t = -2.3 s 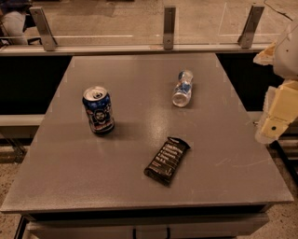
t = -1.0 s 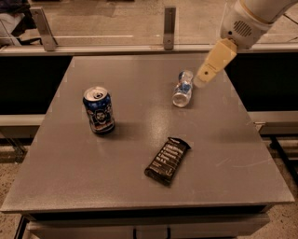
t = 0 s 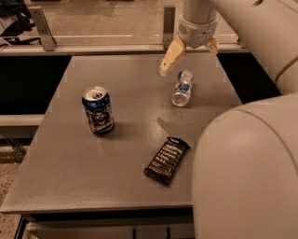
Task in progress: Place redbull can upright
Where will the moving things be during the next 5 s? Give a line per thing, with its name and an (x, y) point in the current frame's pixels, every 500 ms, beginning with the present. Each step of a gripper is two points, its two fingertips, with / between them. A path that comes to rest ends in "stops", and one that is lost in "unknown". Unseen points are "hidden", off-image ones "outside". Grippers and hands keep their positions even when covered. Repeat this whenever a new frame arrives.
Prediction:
dented silver and blue Red Bull can: (183, 88) (183, 88) (183, 88) (183, 88) (183, 88) (183, 88) (181, 88) (178, 88) (178, 86) (176, 87) (176, 84)
robot gripper with yellow fingers: (162, 74)/(216, 53) (158, 73)/(216, 64) (155, 74)/(214, 73) (152, 77)/(210, 78) (151, 81)/(208, 79) (158, 84)/(202, 83) (162, 85)/(196, 82) (165, 83)/(189, 78) (162, 78)/(183, 74) (160, 78)/(180, 73) (159, 74)/(177, 69)

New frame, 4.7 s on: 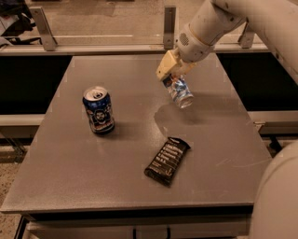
dented silver and blue Red Bull can: (176, 87) (175, 82) (176, 73) (177, 61) (170, 55) (175, 59) (179, 63) (181, 69) (183, 75) (185, 78) (187, 81)
robot gripper with yellow fingers: (159, 78)/(179, 73) (159, 71)/(176, 66) (161, 61)/(173, 54) (164, 48)/(171, 40) (158, 41)/(164, 30) (161, 49)/(167, 35) (165, 57)/(169, 39) (169, 63)/(174, 45) (174, 70)/(179, 51) (176, 72)/(182, 54) (179, 75)/(185, 58)

